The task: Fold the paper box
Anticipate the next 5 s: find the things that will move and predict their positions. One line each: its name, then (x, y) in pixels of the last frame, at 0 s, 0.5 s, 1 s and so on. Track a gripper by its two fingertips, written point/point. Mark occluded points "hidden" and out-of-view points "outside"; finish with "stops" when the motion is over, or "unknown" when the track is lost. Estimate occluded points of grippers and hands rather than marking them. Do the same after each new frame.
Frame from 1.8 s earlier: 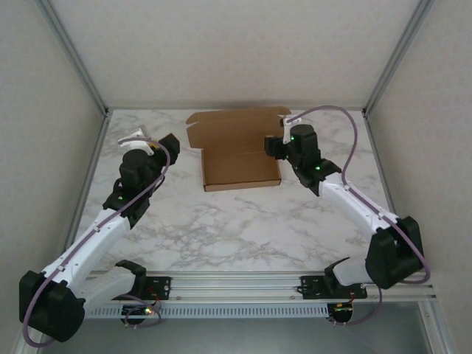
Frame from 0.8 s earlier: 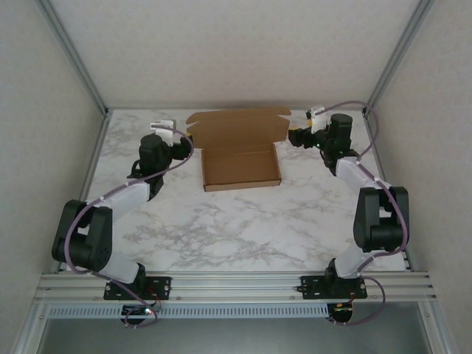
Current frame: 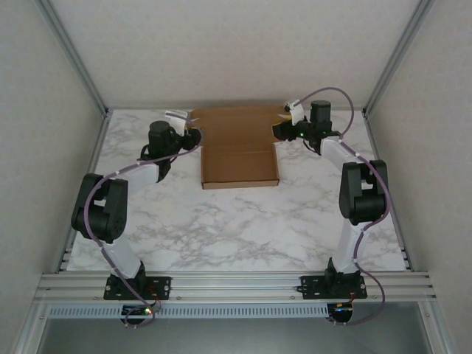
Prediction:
brown cardboard box: (239, 146) (235, 145) (234, 150) (237, 155) (232, 155) (235, 161) (233, 165) (231, 169) stops
robot's left gripper: (186, 124)/(198, 128) (197, 127)/(201, 128) (195, 137)/(199, 136) (195, 140)/(199, 139) (191, 141)/(194, 140) (194, 152)/(198, 151) (194, 163)/(198, 163) (190, 167)/(194, 167) (189, 167)/(193, 167) (189, 167)/(193, 167) (191, 169)/(199, 169)
robot's right gripper: (273, 127)/(282, 121) (269, 129)/(275, 127) (267, 135)/(275, 135) (268, 131)/(277, 134) (263, 132)/(270, 134) (264, 140)/(271, 141) (265, 158)/(271, 159) (262, 160)/(274, 163) (266, 163)/(279, 165) (289, 140)/(297, 142) (248, 145)/(255, 146)

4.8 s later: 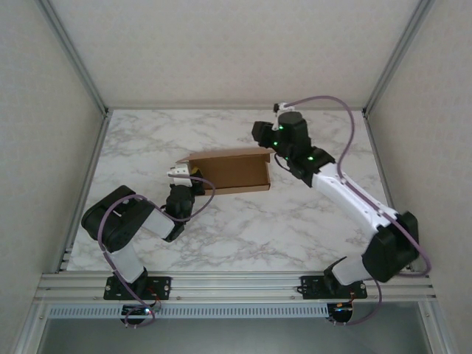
robot's left gripper: (190, 168)/(196, 168) (191, 166)/(203, 166) (164, 178)/(173, 174) (161, 142)/(175, 135) (178, 154)/(190, 147) (186, 165)/(197, 159) (188, 168)/(199, 162) (187, 168)/(197, 162) (192, 169)/(202, 164) (196, 168)/(203, 165) (196, 167)/(202, 164)
robot's right gripper: (257, 125)/(263, 127) (249, 151)/(256, 152) (253, 153)/(260, 154) (260, 147)/(266, 148) (258, 166)/(273, 167) (269, 156)/(285, 161) (266, 165)/(279, 169) (267, 170)/(277, 173) (268, 170)/(277, 173) (269, 170)/(274, 172) (271, 166)/(283, 172)

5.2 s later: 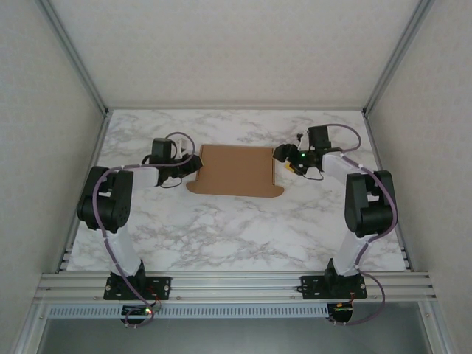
robot's left gripper: (197, 166)/(201, 164) (196, 165)/(198, 164) (195, 165)/(196, 164) (186, 167)/(194, 162) (202, 163)/(215, 169) (216, 174)/(227, 187) (219, 178)/(229, 192) (219, 171)/(230, 183) (221, 174)/(230, 189) (226, 178)/(232, 195) (226, 175)/(233, 192)
robot's right gripper: (274, 157)/(284, 166) (271, 161)/(281, 172) (258, 162)/(265, 174) (258, 163)/(262, 171) (260, 167)/(265, 175) (260, 168)/(265, 176) (260, 168)/(265, 176) (259, 165)/(263, 174) (258, 169)/(263, 178) stops

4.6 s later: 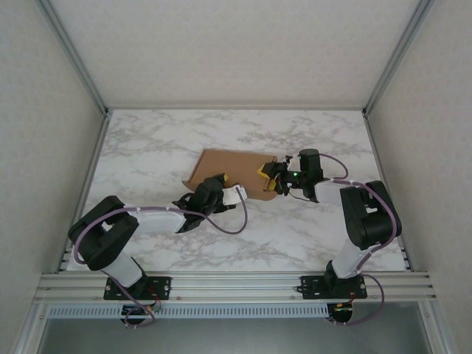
brown cardboard box: (234, 174) (232, 172) (237, 170) (244, 168) (247, 165) (248, 162) (247, 160) (247, 157) (246, 156) (255, 158) (240, 155)
robot's left gripper: (227, 178)/(233, 195) (225, 175)/(233, 193) (220, 177)/(231, 196) (242, 160)/(258, 175) (260, 174)/(278, 188) (257, 174)/(274, 186) (253, 177)/(268, 188) (244, 175)/(256, 183) (248, 176)/(255, 181) (226, 153)/(245, 161) (175, 181)/(190, 177)
robot's right gripper: (258, 172)/(261, 182) (257, 171)/(261, 180) (261, 171)/(266, 180) (266, 166)/(272, 175) (268, 162)/(274, 172) (268, 161)/(275, 170) (268, 159)/(274, 168) (268, 157)/(274, 166) (267, 155)/(273, 164) (273, 154)/(279, 164) (269, 147)/(274, 154)

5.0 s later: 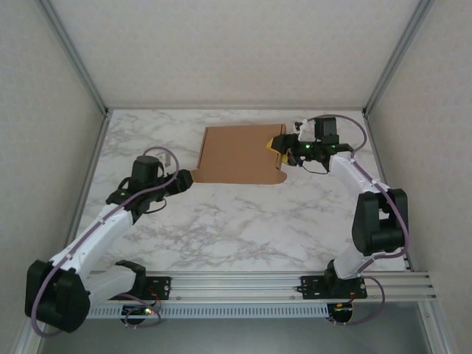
robot's left gripper: (175, 181)/(190, 176) (179, 183)/(192, 178) (174, 177)/(187, 172) (183, 179)/(196, 176) (190, 175)/(201, 170) (189, 171)/(194, 167) (186, 171)/(191, 166) (195, 156)/(215, 161) (215, 168)/(230, 184) (220, 168)/(231, 189) (223, 159)/(231, 176)
robot's right gripper: (269, 147)/(274, 154) (264, 147)/(268, 154) (264, 147)/(267, 154) (263, 147)/(267, 154) (263, 144)/(266, 151) (265, 142)/(267, 149) (265, 142)/(267, 150) (267, 157)/(271, 167) stops

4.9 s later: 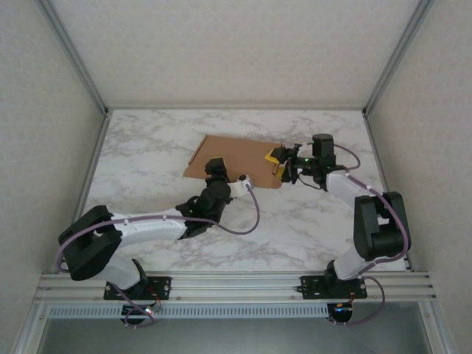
robot's left gripper: (222, 159)/(231, 177) (223, 155)/(231, 171) (223, 152)/(232, 166) (225, 156)/(230, 164) (222, 157)/(225, 165) (230, 162)/(232, 168) (227, 156)/(235, 175) (211, 141)/(234, 140) (230, 174)/(241, 151) (232, 171)/(238, 150) (228, 169)/(232, 153)
robot's right gripper: (266, 159)/(268, 169) (266, 155)/(268, 166) (267, 151)/(269, 162) (267, 151)/(268, 162) (261, 159)/(264, 176) (268, 163)/(272, 176) (268, 164)/(270, 177) (271, 162)/(271, 175) (271, 159)/(271, 172) (262, 163)/(262, 176) (260, 162)/(260, 175)

